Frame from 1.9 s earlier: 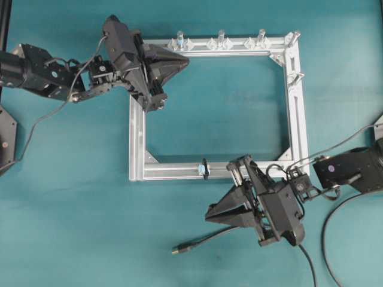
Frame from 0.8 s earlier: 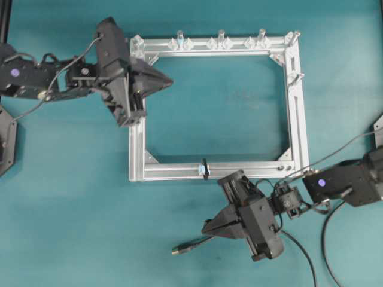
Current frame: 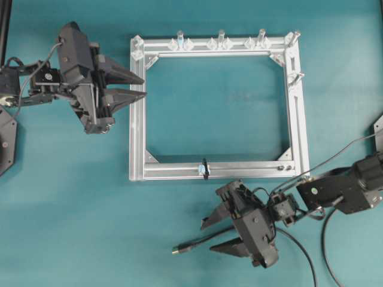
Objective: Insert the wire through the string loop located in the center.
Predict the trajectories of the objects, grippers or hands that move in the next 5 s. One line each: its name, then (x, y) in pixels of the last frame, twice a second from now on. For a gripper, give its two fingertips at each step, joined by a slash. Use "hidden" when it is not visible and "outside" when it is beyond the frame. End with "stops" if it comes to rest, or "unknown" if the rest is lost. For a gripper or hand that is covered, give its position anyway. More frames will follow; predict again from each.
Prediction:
black USB wire: (293, 239) (293, 239) (293, 239) (296, 239) (297, 239) (298, 237) (306, 227) (313, 219) (321, 209) (331, 189) (332, 181)
robot's left gripper: (141, 78)/(146, 98) (135, 83)/(140, 103) (135, 83)/(140, 103) (136, 87)/(140, 106) (137, 91)/(141, 110) (137, 98)/(140, 117) (136, 99)/(139, 118) (136, 100)/(139, 119) (137, 106)/(139, 125) (137, 111)/(139, 130) (135, 115)/(136, 134)
robot's right gripper: (214, 257)/(202, 232) (214, 255)/(203, 231) (214, 256)/(203, 232) (213, 247)/(210, 241) (212, 245)/(210, 241) (214, 245)/(212, 241) (226, 235)/(224, 231) (238, 230)/(236, 225) (249, 220)/(248, 215) (257, 186)/(256, 181) (257, 168)/(257, 164)

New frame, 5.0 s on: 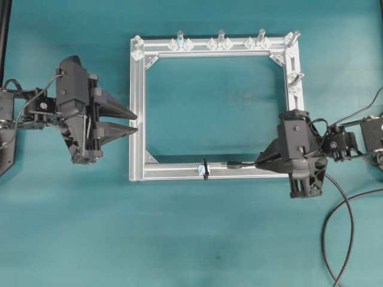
black USB wire: (332, 181) (332, 181) (327, 183) (308, 191) (297, 193) stops
robot's left gripper: (135, 115)/(136, 134) (133, 115)/(134, 134) (133, 115)/(134, 135) (133, 115)/(135, 135) (133, 115)/(135, 135) (134, 122)/(135, 142) (153, 125)/(154, 166) (155, 133)/(155, 174) (191, 146)/(191, 188) (191, 152)/(191, 192) (187, 154)/(186, 191)
robot's right gripper: (257, 168)/(257, 164) (257, 168)/(257, 163) (253, 169)/(253, 164) (224, 173)/(224, 169) (207, 175)/(207, 170) stops

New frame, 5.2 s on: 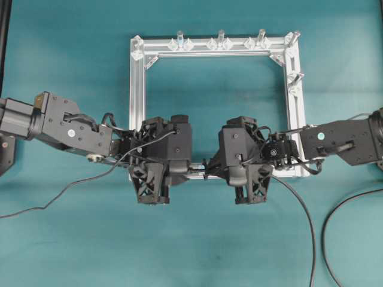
black USB wire: (295, 193) (295, 193) (295, 193) (292, 194) (285, 197) (277, 200) (265, 204) (254, 205) (243, 206) stops
robot's left gripper: (188, 161)/(188, 184) (189, 166)/(189, 178) (189, 166)/(188, 178) (189, 166)/(188, 178) (189, 166)/(189, 178) (174, 165)/(173, 176) (145, 161)/(144, 172) (122, 158)/(121, 169) (106, 157)/(106, 168) (108, 168)/(108, 178) (108, 170)/(108, 178)
robot's right gripper: (206, 174)/(206, 169) (207, 174)/(207, 169) (206, 174)/(206, 169) (207, 184)/(207, 159) (208, 188)/(208, 155) (213, 187)/(212, 153) (215, 186)/(215, 153) stops

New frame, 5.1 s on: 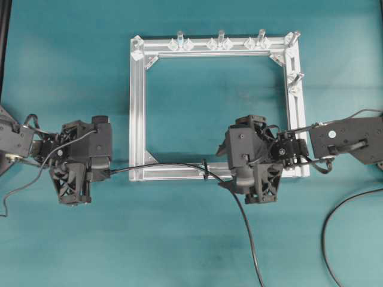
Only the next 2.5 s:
robot's left gripper: (107, 170)/(107, 178) (108, 158)/(108, 191) (103, 157)/(103, 190) (99, 153)/(97, 187) (106, 136)/(101, 172) (91, 125)/(86, 163)
robot's right gripper: (217, 188)/(216, 155) (217, 188)/(216, 155) (217, 188)/(216, 155) (219, 188)/(218, 155) (227, 185)/(225, 150) (242, 180)/(238, 143)

